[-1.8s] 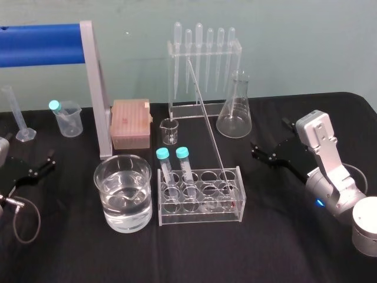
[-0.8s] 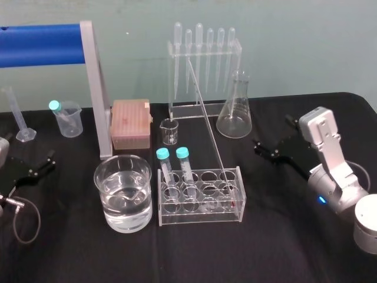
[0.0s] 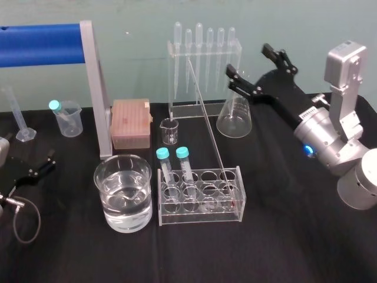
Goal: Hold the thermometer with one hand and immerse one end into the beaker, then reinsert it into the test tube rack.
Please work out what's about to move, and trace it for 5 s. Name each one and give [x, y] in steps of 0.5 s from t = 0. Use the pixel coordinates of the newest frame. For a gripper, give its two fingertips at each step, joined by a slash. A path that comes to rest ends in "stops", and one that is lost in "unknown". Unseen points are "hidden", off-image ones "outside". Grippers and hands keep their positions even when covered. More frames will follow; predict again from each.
glass thermometer with red bulb: [211, 133] [211, 133] [211, 133] [211, 133] [211, 133] [211, 133] [211, 133] [211, 133] [212, 132] [211, 126] [197, 105]
robot's right gripper: [228, 66]/[262, 48] [185, 72]/[217, 52] [181, 89]/[211, 73] [178, 98]/[207, 84] [177, 100]/[205, 86] [177, 102]/[205, 89] [178, 102]/[204, 89] [184, 99]/[198, 92] [192, 97]/[194, 96] [190, 95]/[192, 94] [189, 54]/[191, 53]

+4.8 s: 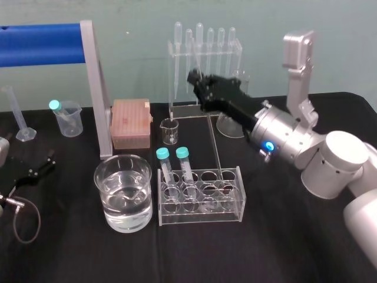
glass thermometer with red bulb: [208, 113] [176, 88] [145, 64] [121, 58] [108, 82] [104, 102] [103, 112] [103, 121] stops
robot's right gripper: [190, 75]/[192, 74] [183, 3]/[185, 2] outside [96, 13]/[97, 11] [87, 49]/[88, 47] [82, 69]/[84, 67] [78, 88]/[80, 86] [79, 94]/[80, 92] stops

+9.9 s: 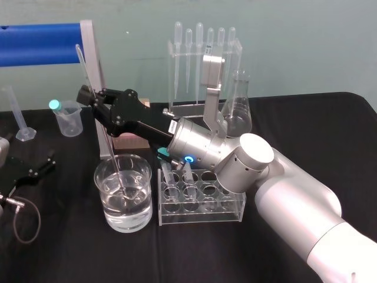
glass thermometer with red bulb: [103, 122] [103, 122] [103, 118] [118, 100] [174, 83] [231, 65] [244, 84] [237, 96] [229, 111] [227, 119] [224, 128]
robot's right gripper: [78, 93]/[80, 91] [78, 93]/[80, 91] [78, 93]/[80, 91] [88, 61]/[89, 58] outside [229, 10]/[231, 8] [238, 47]/[240, 46] [226, 61]/[228, 59] [216, 79]/[218, 77] [210, 88]/[211, 87] [208, 93]/[210, 92]

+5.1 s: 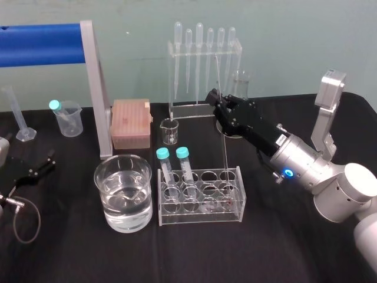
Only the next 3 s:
glass thermometer with red bulb: [223, 130] [223, 130] [217, 131] [215, 132] [212, 132] stops
robot's right gripper: [208, 94]/[210, 93] [208, 94]/[210, 93] [205, 95]/[211, 90] [199, 97]/[215, 86] [197, 100]/[218, 85] [237, 104]/[268, 90] [243, 129]/[273, 119]

